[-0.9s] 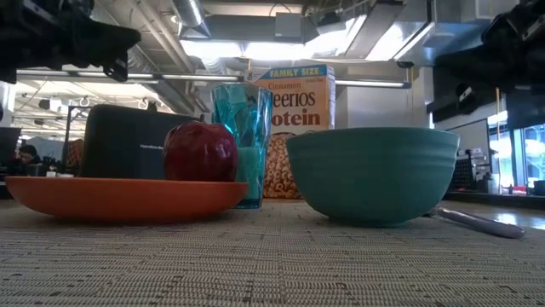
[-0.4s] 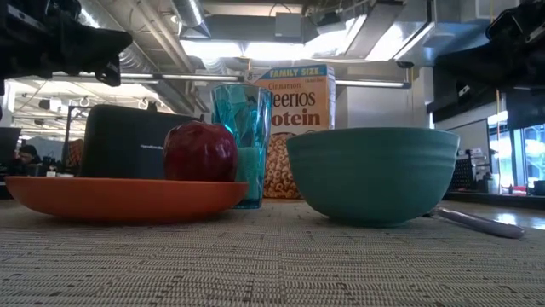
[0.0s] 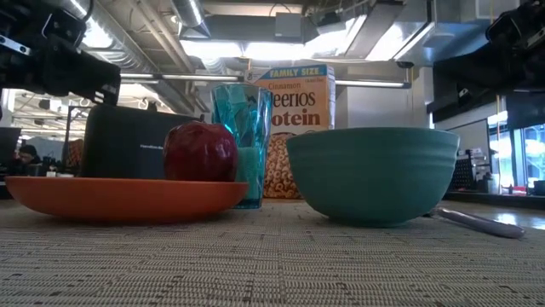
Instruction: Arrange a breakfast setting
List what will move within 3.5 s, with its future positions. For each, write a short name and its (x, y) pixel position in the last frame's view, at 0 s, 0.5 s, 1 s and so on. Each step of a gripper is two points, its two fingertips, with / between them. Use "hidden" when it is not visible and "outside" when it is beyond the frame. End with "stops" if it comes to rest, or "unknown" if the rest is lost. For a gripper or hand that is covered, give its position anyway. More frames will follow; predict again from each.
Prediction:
robot's right gripper: (434, 68)/(434, 68) (447, 74)/(447, 74) stops

